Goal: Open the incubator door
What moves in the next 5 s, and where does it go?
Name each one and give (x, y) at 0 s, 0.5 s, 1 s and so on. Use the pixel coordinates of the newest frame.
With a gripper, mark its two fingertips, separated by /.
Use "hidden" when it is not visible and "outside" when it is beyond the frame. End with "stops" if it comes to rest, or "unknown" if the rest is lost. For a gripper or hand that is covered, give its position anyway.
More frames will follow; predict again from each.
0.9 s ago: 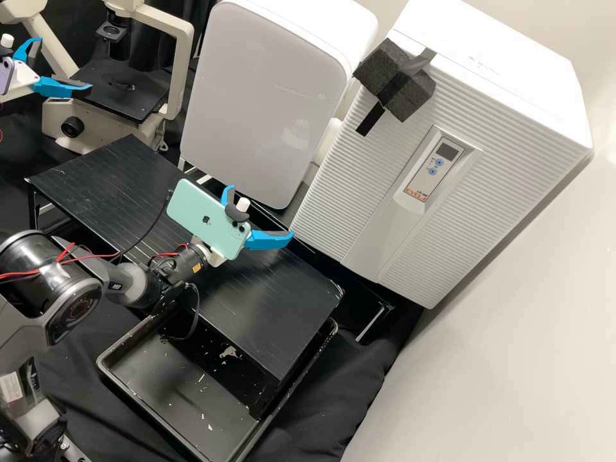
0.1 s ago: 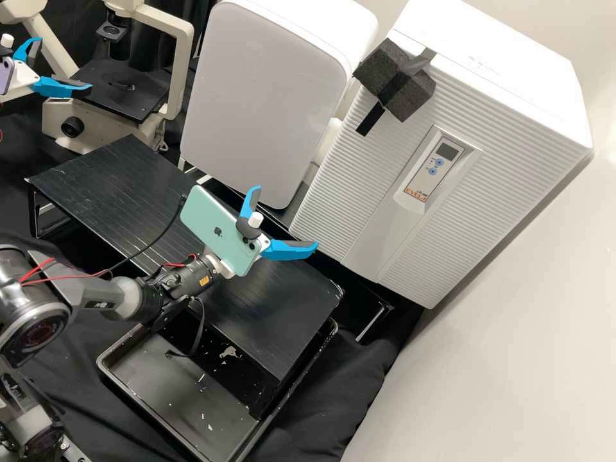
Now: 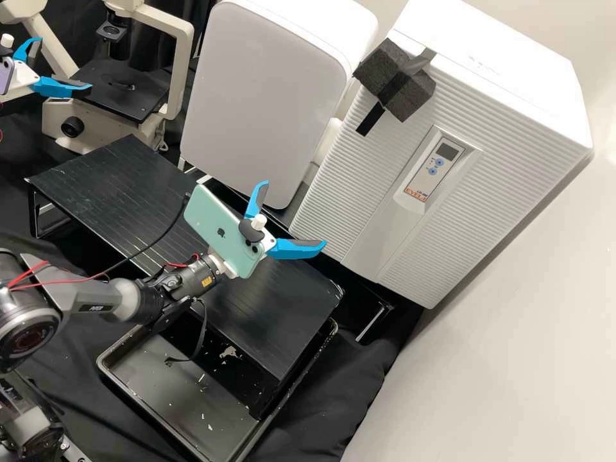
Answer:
right gripper: (268, 181)/(326, 243) (303, 144)/(363, 211) (320, 125)/(378, 194) (329, 135)/(380, 203) (332, 140)/(382, 204) (332, 142)/(375, 215) (332, 142)/(372, 207) (332, 142)/(368, 199) (332, 142)/(365, 192) (331, 142)/(359, 182) (331, 144)/(353, 174)

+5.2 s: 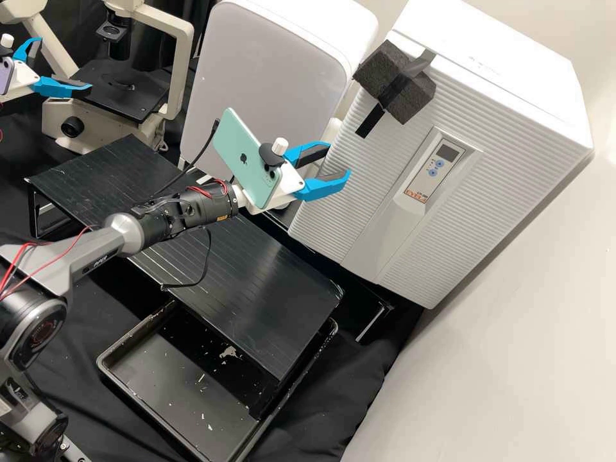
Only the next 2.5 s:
white ribbed incubator door: (424, 185) (424, 194) (436, 217) (457, 248) (435, 228) (432, 225)
right gripper: (330, 144)/(350, 171) (330, 177)/(343, 201) (326, 220)/(333, 238) (301, 237)/(305, 246) (264, 170)/(279, 190) (240, 144)/(267, 173)

